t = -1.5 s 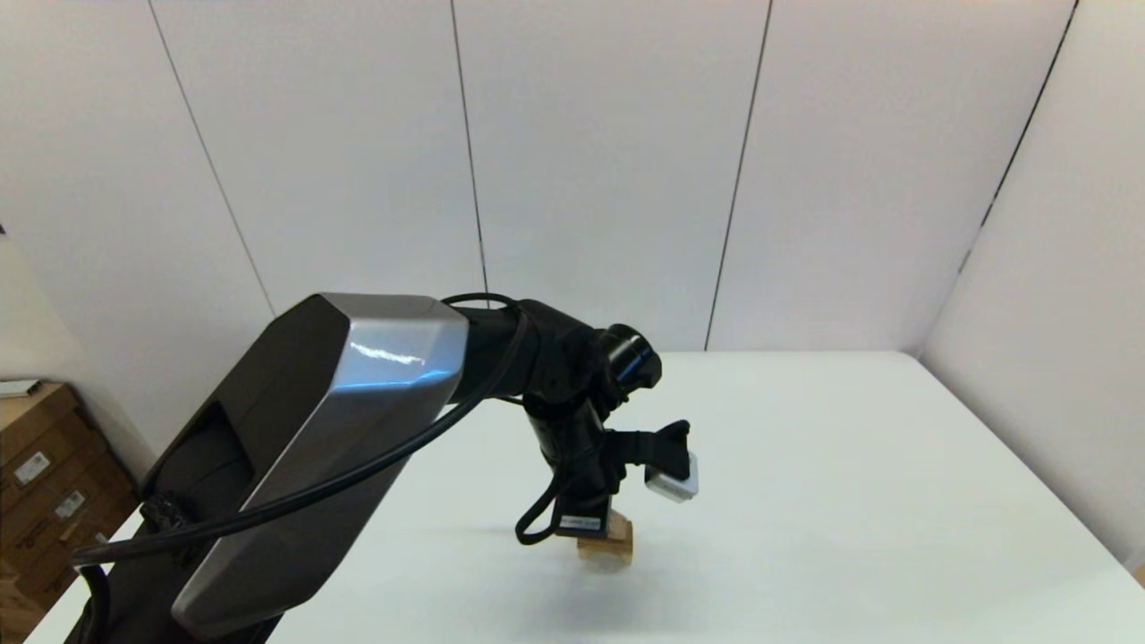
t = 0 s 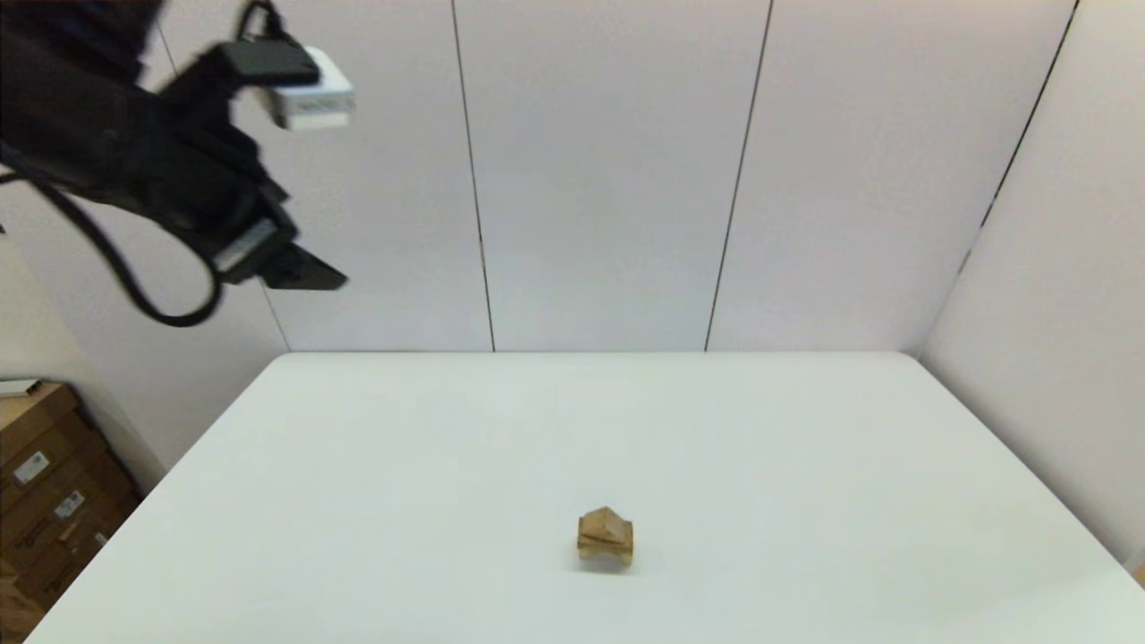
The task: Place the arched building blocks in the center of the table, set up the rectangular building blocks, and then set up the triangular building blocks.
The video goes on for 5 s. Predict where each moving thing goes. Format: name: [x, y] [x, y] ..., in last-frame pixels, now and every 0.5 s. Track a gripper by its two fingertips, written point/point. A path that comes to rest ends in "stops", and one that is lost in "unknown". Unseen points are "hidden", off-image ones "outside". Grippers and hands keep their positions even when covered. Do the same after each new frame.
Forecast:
robot's left gripper: [291, 202]/[346, 279] outside outside outside outside outside outside outside outside outside outside

